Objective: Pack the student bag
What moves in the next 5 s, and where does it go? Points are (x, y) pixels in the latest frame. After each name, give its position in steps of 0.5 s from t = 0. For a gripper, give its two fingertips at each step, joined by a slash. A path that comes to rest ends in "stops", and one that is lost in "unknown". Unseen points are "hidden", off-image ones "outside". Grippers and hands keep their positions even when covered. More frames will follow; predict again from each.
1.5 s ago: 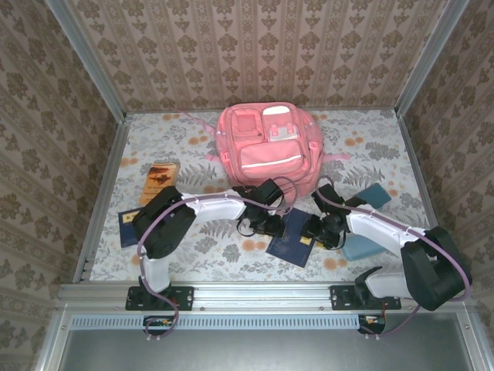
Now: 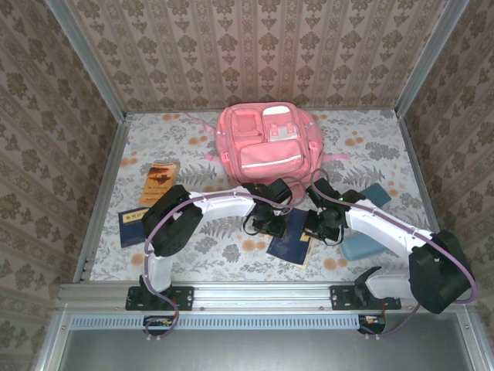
navy book with yellow label: (293, 237) (287, 216) (282, 195) (266, 179) (262, 183) (261, 179) (259, 159) (256, 139) (263, 136) (276, 143) (311, 148)
robot's left gripper: (274, 234)/(278, 235) (267, 212)/(283, 214) (246, 187)/(267, 184) (229, 178)/(247, 169) (232, 189)/(247, 181) (249, 195)/(258, 188) (253, 181)/(254, 180) (249, 153)/(250, 152) (249, 143)/(249, 142) (248, 156)/(251, 144) (234, 157)/(256, 152)
robot's right gripper: (310, 235)/(310, 235) (320, 224)/(321, 224) (310, 196)/(310, 196) (272, 172)/(272, 172) (274, 173)/(288, 174) (275, 178)/(287, 180) (285, 172)/(302, 179) (273, 160)/(283, 179) (265, 144)/(266, 158) (270, 149)/(270, 151) (320, 149)/(321, 150)

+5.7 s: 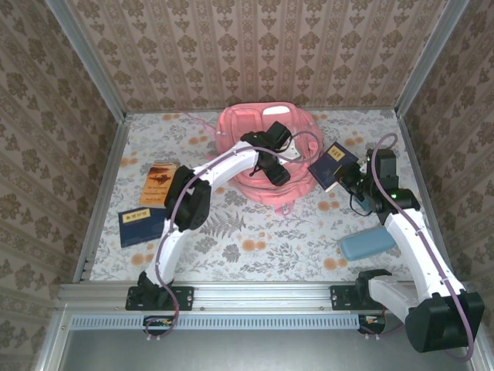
pink backpack: (269, 152) (268, 150) (273, 153) (278, 156) (283, 158) (285, 158) (285, 160) (276, 159) (266, 156) stops
navy book with yellow label: (333, 166) (336, 171) (322, 167) (309, 163) (296, 157) hidden (289, 151) hidden hidden hidden hidden
robot's left gripper: (273, 166)/(282, 179) (271, 167)/(275, 174) (275, 150)/(275, 150) (280, 133)/(280, 133) (285, 130)/(285, 130) (285, 130)/(285, 130) (281, 129)/(281, 129) (276, 137)/(276, 137) (220, 152)/(245, 156) (165, 210)/(190, 199) (168, 218)/(192, 207)
robot's right gripper: (338, 173)/(340, 174) (340, 177)/(342, 179) (345, 186)/(347, 187) (328, 177)/(329, 179) (301, 161)/(302, 162) (289, 150)/(290, 153) (293, 149)/(295, 159) (305, 170)/(306, 171) (317, 173)/(332, 187) (289, 173)/(310, 184) (280, 176)/(301, 185)

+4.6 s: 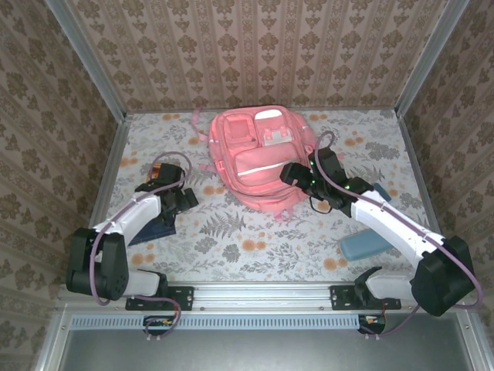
navy book with yellow label: (147, 223) (153, 224) (184, 225) (204, 225) (208, 225) (216, 226) (230, 229) (235, 231) (235, 231) (235, 230) (234, 227)
orange paperback book: (159, 184) (161, 184) (171, 183) stops
robot's left gripper: (164, 214)/(189, 202) (170, 218)/(194, 207) (202, 220)/(227, 212) (224, 221)/(248, 215) (171, 214)/(192, 197) (170, 226)/(190, 207) (180, 234)/(197, 217) (204, 235)/(217, 224) (214, 236)/(222, 230) (213, 237)/(220, 232) (208, 234)/(218, 228)
robot's right gripper: (285, 174)/(306, 184) (280, 176)/(301, 185) (277, 174)/(297, 183) (274, 172)/(293, 180) (216, 199)/(228, 196) (216, 214)/(227, 210) (240, 237)/(254, 232) (245, 224)/(259, 220) (244, 229)/(255, 226) (243, 223)/(249, 221) (242, 220)/(243, 220)

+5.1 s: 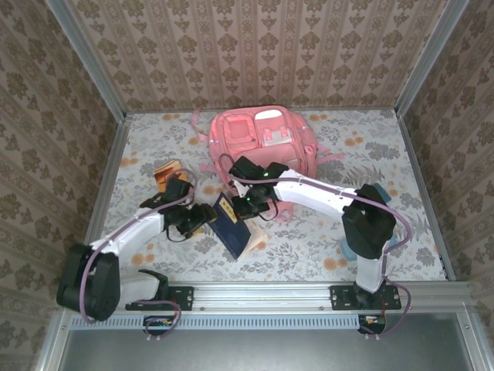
navy book with yellow label: (234, 226) (232, 193) (241, 189) (250, 184) (259, 180) (262, 180) (264, 169) (263, 153) (267, 145) (281, 148) (296, 153)
robot's left gripper: (201, 229)/(213, 219) (188, 204)/(204, 187) (195, 185)/(209, 169) (224, 190)/(238, 175) (236, 190)/(248, 179) (246, 187)/(251, 182) (248, 172)/(249, 171) (249, 153)/(249, 152) (250, 150)/(250, 149) (247, 161)/(251, 151) (231, 168)/(253, 165)
robot's right gripper: (240, 217)/(240, 217) (239, 185)/(239, 185) (255, 159)/(255, 159) (263, 172)/(263, 172) (273, 176)/(274, 176) (275, 177)/(276, 177) (286, 171)/(301, 183) (272, 162)/(278, 181) (269, 154)/(271, 169) (280, 158)/(281, 159) (315, 161)/(316, 162)

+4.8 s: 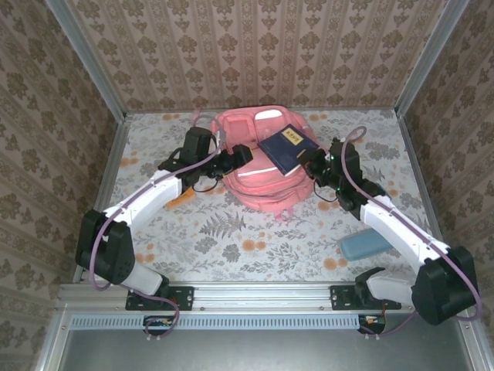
navy book with yellow label: (289, 149) (307, 159) (324, 168) (327, 172) (335, 172) (322, 177) (299, 167) (281, 157) hidden hidden hidden
robot's left gripper: (235, 167)/(252, 157) (244, 164)/(266, 170) (264, 169)/(279, 182) (264, 172)/(273, 184) (268, 168)/(269, 169) (268, 135)/(269, 135) (273, 137)/(273, 137) (273, 138)/(273, 138) (268, 132)/(268, 132) (267, 137)/(268, 138) (219, 157)/(242, 159)
robot's right gripper: (300, 156)/(300, 157) (331, 169)/(332, 170) (336, 174)/(338, 175) (336, 177)/(337, 177) (343, 179)/(344, 180) (337, 184)/(338, 185) (299, 178)/(300, 179) (286, 165)/(287, 167) (271, 153)/(275, 166) (291, 174)/(292, 177) (314, 169)/(330, 183)

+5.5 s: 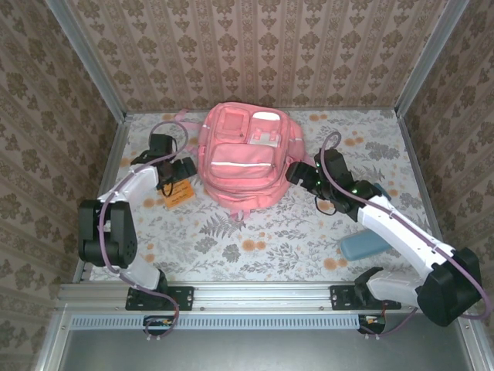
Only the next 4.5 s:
orange paperback book: (174, 183) (181, 190) (195, 209) (205, 221) (205, 221) (205, 220) (205, 219) (210, 214) (218, 215) (219, 214)
robot's left gripper: (168, 180)/(190, 171) (179, 190)/(192, 183) (205, 219)/(222, 212) (179, 217)/(196, 204) (185, 232)/(198, 220) (193, 231)/(202, 222) (193, 231)/(201, 223) (189, 223)/(205, 207) (196, 222)/(210, 204) (203, 221)/(211, 201)
robot's right gripper: (291, 171)/(313, 181) (274, 176)/(295, 184) (254, 185)/(275, 189) (223, 205)/(238, 201) (218, 219)/(228, 215) (216, 221)/(226, 218) (218, 217)/(218, 217) (223, 205)/(223, 205) (228, 201)/(228, 201) (230, 199)/(230, 199)

